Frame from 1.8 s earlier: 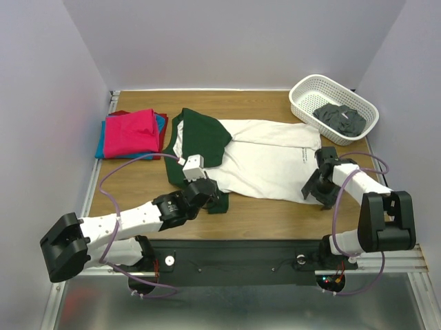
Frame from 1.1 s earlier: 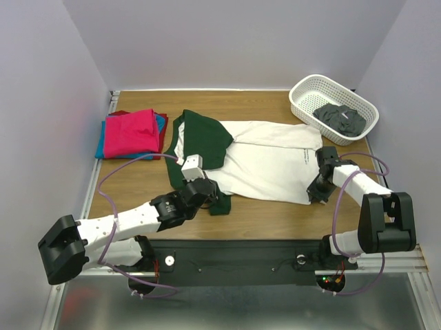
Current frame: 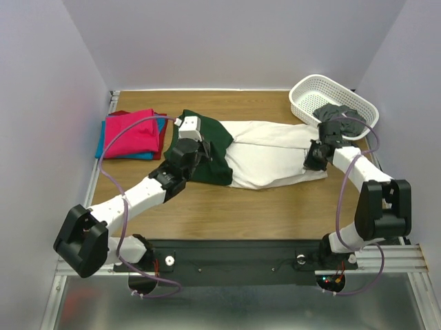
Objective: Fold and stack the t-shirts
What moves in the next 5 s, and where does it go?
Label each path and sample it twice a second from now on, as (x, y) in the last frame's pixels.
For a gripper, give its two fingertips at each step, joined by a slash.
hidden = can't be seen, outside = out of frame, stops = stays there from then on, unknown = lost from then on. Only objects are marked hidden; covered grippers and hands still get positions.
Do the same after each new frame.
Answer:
robot's left gripper: (207, 143)/(209, 143) (203, 126)/(204, 126) (197, 119)/(198, 119) (194, 113)/(195, 113) (186, 107)/(196, 105) (182, 110)/(202, 105) (191, 149)/(208, 144) (188, 165)/(204, 160) (190, 174)/(206, 170) (187, 177)/(203, 173) (185, 179)/(201, 175)
robot's right gripper: (306, 167)/(306, 167) (305, 156)/(305, 156) (306, 151)/(306, 151) (305, 149)/(305, 149) (303, 140)/(314, 143) (294, 128)/(313, 132) (224, 144)/(240, 141) (205, 151)/(219, 148) (203, 157)/(216, 154) (207, 156)/(211, 155) (197, 134)/(213, 133)

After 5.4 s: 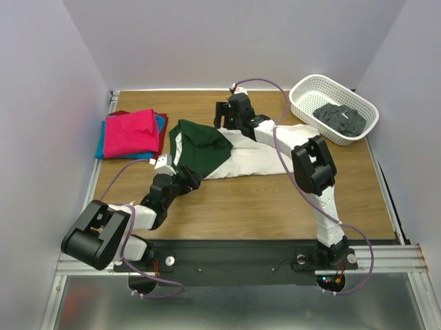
green and white t-shirt: (245, 150) (245, 150) (245, 150) (245, 150) (245, 150) (245, 150) (245, 150) (245, 150) (245, 146) (243, 149) (238, 157)
robot's left gripper: (185, 179)/(201, 174) (185, 179)/(201, 175) (185, 180)/(201, 175) (185, 180)/(201, 176) (185, 180)/(201, 176) (184, 179)/(201, 175) (186, 155)/(203, 150) (199, 154)/(216, 148) (201, 146)/(217, 140) (203, 135)/(219, 130) (205, 130)/(222, 126)
robot's right gripper: (214, 122)/(231, 122) (204, 134)/(218, 127) (205, 137)/(214, 131) (208, 132)/(210, 131) (218, 125)/(220, 124) (225, 129)/(240, 127) (259, 128)/(278, 128) (274, 144)/(293, 146) (271, 147)/(289, 150) (264, 161)/(281, 164) (253, 180)/(270, 181)

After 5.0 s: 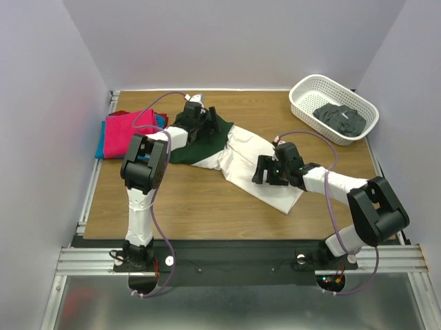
green and white t-shirt: (238, 157) (238, 157) (239, 156) (240, 157) (237, 158) (230, 158) (232, 159) (232, 161) (232, 161) (230, 159) (228, 158)
robot's left gripper: (205, 130)/(222, 126) (200, 130)/(218, 126) (201, 145)/(218, 142) (204, 134)/(222, 131) (211, 126)/(227, 124) (223, 119)/(239, 119) (212, 112)/(231, 112) (198, 131)/(216, 129) (203, 123)/(221, 122) (212, 116)/(229, 116) (215, 116)/(232, 117)
robot's right gripper: (253, 180)/(270, 181) (261, 171)/(280, 171) (262, 176)/(282, 176) (257, 182)/(275, 184) (245, 192)/(262, 193) (228, 198)/(244, 197) (236, 199)/(253, 198) (240, 204)/(258, 201) (233, 208)/(252, 203) (223, 206)/(241, 201) (215, 207)/(234, 201)

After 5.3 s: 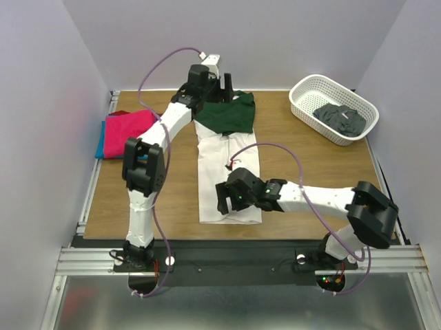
robot's left gripper: (216, 92)/(235, 94) (198, 142)/(219, 141) (188, 177)/(208, 174) (188, 183)/(208, 179) (190, 195)/(209, 193) (198, 213)/(214, 211) (204, 218)/(211, 217) (211, 220)/(211, 220) (214, 228)/(215, 228) (218, 206)/(218, 206) (212, 185)/(212, 184)
robot's right gripper: (219, 207)/(238, 201) (241, 209)/(263, 205) (249, 213)/(269, 211) (253, 216)/(265, 215) (258, 216)/(258, 216) (260, 217)/(260, 217) (260, 217)/(260, 217) (259, 217)/(259, 217) (261, 222)/(261, 222) (252, 205)/(252, 205) (253, 183)/(253, 183)

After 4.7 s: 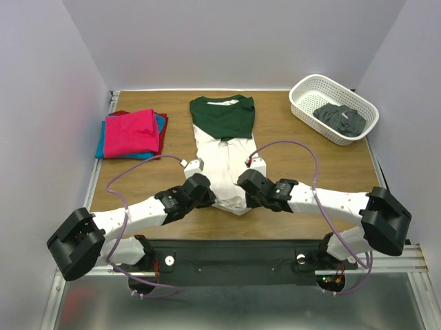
green and white t-shirt: (226, 153) (227, 146) (226, 142) (226, 139) (225, 138) (224, 136) (224, 135) (224, 135) (225, 137) (221, 140) (219, 143)
robot's left gripper: (214, 196)/(215, 196) (212, 174)/(212, 174) (207, 156)/(207, 156) (206, 149)/(206, 149) (203, 143)/(203, 143) (189, 134)/(209, 131) (209, 161)/(228, 161) (210, 169)/(229, 169) (215, 174)/(234, 175) (222, 183)/(242, 183) (223, 184)/(242, 184)
robot's right gripper: (250, 198)/(250, 198) (254, 174)/(254, 174) (251, 154)/(251, 154) (247, 145)/(247, 145) (246, 144)/(246, 144) (238, 138)/(258, 135) (236, 142)/(256, 139) (226, 153)/(243, 149) (218, 158)/(235, 154) (216, 153)/(235, 149) (213, 144)/(232, 140)

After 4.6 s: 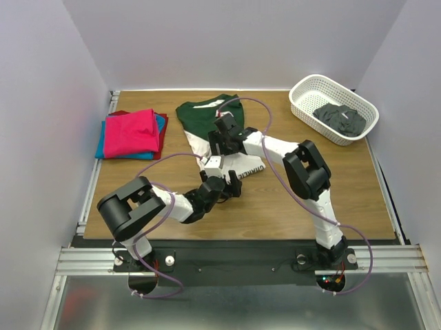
green and white t-shirt: (220, 140) (219, 144) (219, 148) (218, 151) (217, 151) (217, 151) (218, 153) (219, 154) (225, 160) (235, 175) (238, 185)
robot's left gripper: (222, 183)/(242, 183) (223, 186)/(243, 186) (215, 189)/(236, 190) (192, 178)/(213, 173) (189, 185)/(210, 181) (190, 192)/(209, 187) (201, 195)/(216, 192) (210, 201)/(219, 200) (215, 202)/(215, 202) (220, 220)/(220, 220) (221, 229)/(221, 229)
robot's right gripper: (216, 152)/(234, 147) (213, 141)/(232, 137) (235, 143)/(256, 140) (249, 173)/(270, 171) (250, 177)/(268, 176) (256, 179)/(259, 179) (257, 182)/(259, 182) (257, 184)/(260, 184) (259, 185)/(260, 185) (265, 208)/(266, 208) (266, 222)/(267, 222)

